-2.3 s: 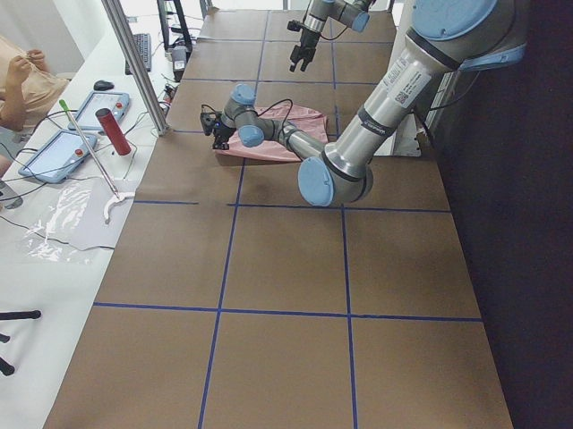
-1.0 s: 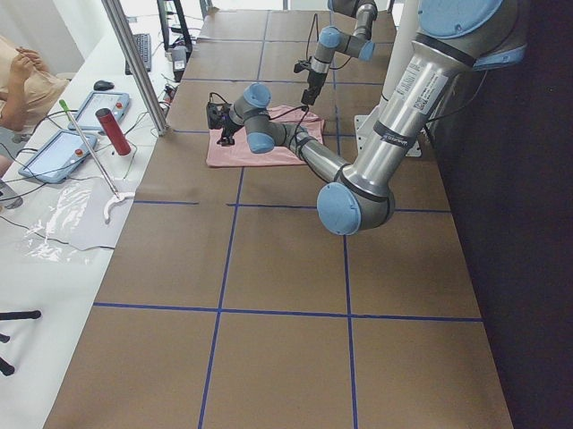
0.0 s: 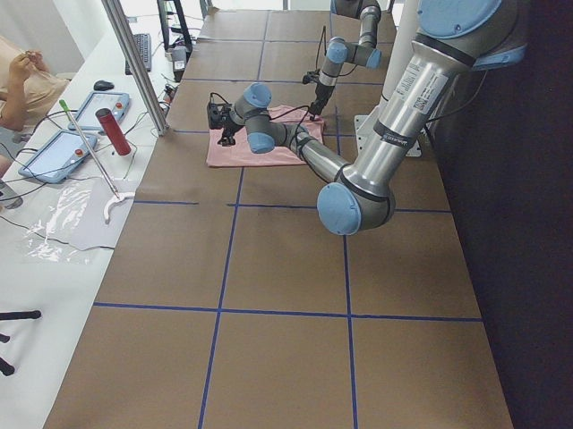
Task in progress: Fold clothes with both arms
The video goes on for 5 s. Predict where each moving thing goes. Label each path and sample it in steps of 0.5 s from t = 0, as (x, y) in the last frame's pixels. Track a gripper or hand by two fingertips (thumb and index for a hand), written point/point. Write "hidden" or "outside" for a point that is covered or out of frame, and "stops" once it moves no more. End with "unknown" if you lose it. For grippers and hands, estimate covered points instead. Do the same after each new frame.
robot's left gripper: (220, 144)/(218, 130) (220, 143)/(218, 129) (220, 142)/(218, 128) (222, 142)/(220, 128) (263, 137)/(258, 124) (312, 153)/(305, 143) (323, 162)/(316, 152) (327, 165)/(320, 155) (327, 166)/(321, 157) (324, 162)/(324, 161) (326, 151)/(326, 150)
robot's right gripper: (313, 121)/(319, 116) (313, 120)/(318, 115) (315, 119)/(316, 118) (314, 118)/(314, 118) (313, 114)/(313, 114) (314, 111)/(314, 111) stops

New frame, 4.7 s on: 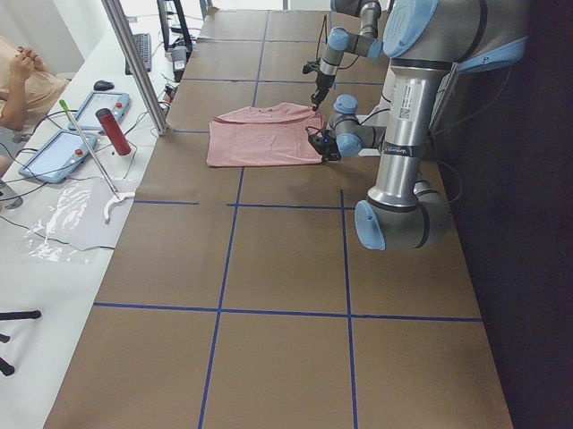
pink shirt: (266, 137) (264, 137) (262, 137) (260, 138) (257, 138) stops
human hand on the right: (26, 51)/(19, 49) (29, 52)/(22, 50) (32, 54)/(26, 51) (32, 54)/(27, 51) (31, 53)/(24, 51) (30, 52)/(22, 51) (29, 51)/(21, 50) (28, 51)/(20, 51) (31, 53)/(25, 53) (35, 55)/(31, 54) (36, 56)/(31, 56)
robot's left gripper: (324, 161)/(324, 160) (329, 139)/(329, 139) (302, 127)/(302, 127) (267, 134)/(267, 133) (248, 143)/(247, 143) (242, 149)/(242, 149) (211, 171)/(208, 159) (208, 184)/(208, 164) (190, 232)/(201, 209) (190, 301)/(209, 273) (214, 298)/(228, 266)
robot's right gripper: (315, 112)/(315, 111) (318, 100)/(318, 100) (296, 88)/(296, 88) (264, 95)/(265, 95) (249, 101)/(249, 101) (240, 107)/(240, 107) (213, 106)/(220, 102) (210, 82)/(219, 75) (225, 33)/(229, 25) (263, 16)/(263, 9) (275, 16)/(275, 9)

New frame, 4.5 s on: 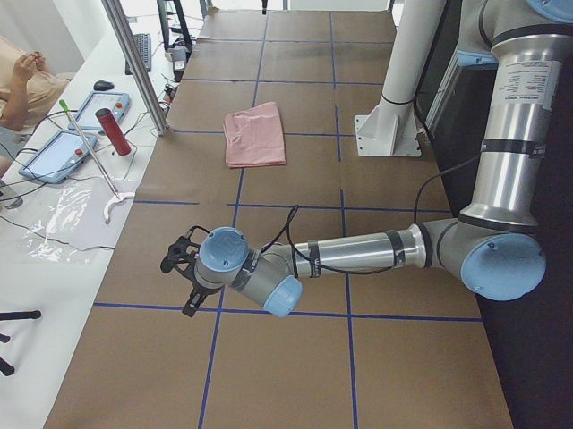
robot's left gripper: (192, 304)/(210, 275) (218, 297)/(231, 265) (242, 314)/(251, 281) (258, 331)/(263, 297) (256, 328)/(261, 294) (262, 326)/(266, 292) (262, 324)/(266, 290) stops
robot's right gripper: (265, 16)/(265, 9) (275, 16)/(275, 9) (277, 16)/(277, 9) stops

